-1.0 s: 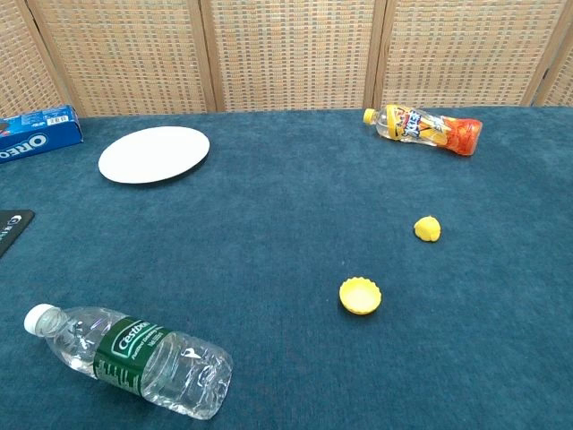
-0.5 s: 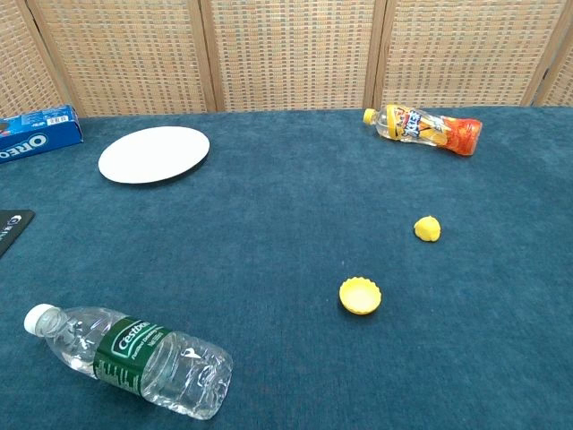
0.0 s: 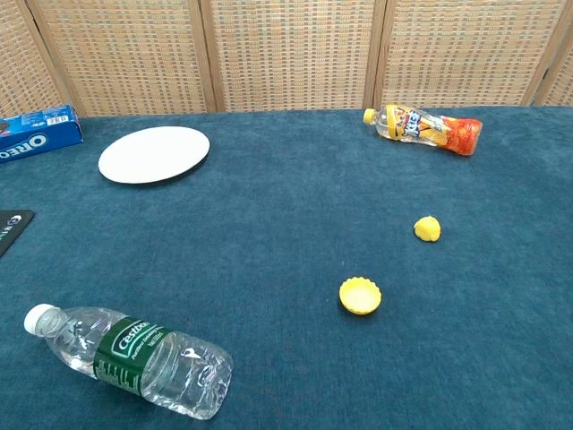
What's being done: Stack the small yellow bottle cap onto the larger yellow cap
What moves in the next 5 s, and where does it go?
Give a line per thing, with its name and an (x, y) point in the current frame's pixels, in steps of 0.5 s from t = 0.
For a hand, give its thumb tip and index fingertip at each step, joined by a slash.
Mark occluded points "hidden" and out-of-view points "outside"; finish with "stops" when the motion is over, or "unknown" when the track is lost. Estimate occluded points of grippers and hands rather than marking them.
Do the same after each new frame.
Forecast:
small yellow cap: (427, 228) (427, 228) (427, 228) (427, 228) (427, 228) (427, 229) (428, 232) (426, 235) (395, 244) (363, 266) (360, 286)
robot hand: outside outside (526, 226)/(504, 187) (442, 220)/(426, 185) (429, 226)/(415, 196) (441, 241)/(428, 213) (436, 249)/(424, 221) (432, 251)/(422, 225) (402, 261)/(390, 232) (372, 285)/(357, 253) (372, 303)/(354, 267)

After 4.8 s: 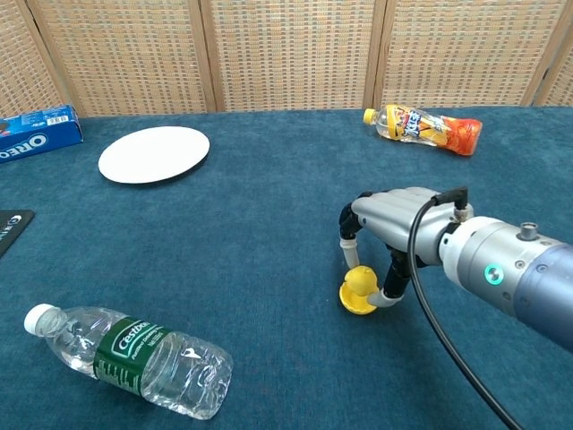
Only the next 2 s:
small yellow cap: (361, 280) (359, 294) stops
robot hand: (371, 299)/(355, 268) (375, 308)/(354, 267) (392, 294)/(357, 231) (517, 257)/(473, 150) outside

